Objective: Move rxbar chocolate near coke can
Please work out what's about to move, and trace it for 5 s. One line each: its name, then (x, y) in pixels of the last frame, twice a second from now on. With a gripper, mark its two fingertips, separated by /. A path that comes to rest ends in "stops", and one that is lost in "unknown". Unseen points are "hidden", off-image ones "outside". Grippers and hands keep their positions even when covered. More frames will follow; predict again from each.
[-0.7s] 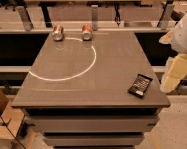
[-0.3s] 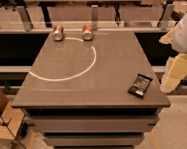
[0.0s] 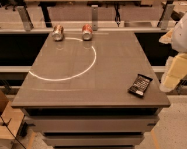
black rxbar chocolate bar: (140, 85) (140, 85) (140, 85) (140, 85) (140, 85) (140, 85) (140, 85) (140, 85) (140, 85) (138, 85) (137, 81)
robot gripper: (159, 41)/(163, 89) (157, 49)/(159, 82) (158, 45)/(160, 84) (157, 40)/(159, 88) (150, 45)/(151, 90) (145, 53)/(146, 94) (144, 61)/(143, 99) (142, 70)/(141, 100) (140, 74)/(139, 98) (138, 76)/(138, 95) (136, 71)/(138, 90)

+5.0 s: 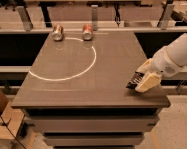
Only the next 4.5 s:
black rxbar chocolate bar: (137, 81) (135, 71) (129, 64) (123, 53) (119, 46) (117, 44) (112, 42) (107, 39) (104, 38) (102, 38)
robot gripper: (136, 71)/(138, 90) (134, 61)/(136, 80) (130, 54)/(130, 73) (124, 45)/(122, 61) (121, 39)/(118, 54) (120, 37)/(116, 51) (115, 36)/(110, 49) (110, 34)/(105, 46) (108, 33)/(102, 45) (106, 33)/(100, 44)

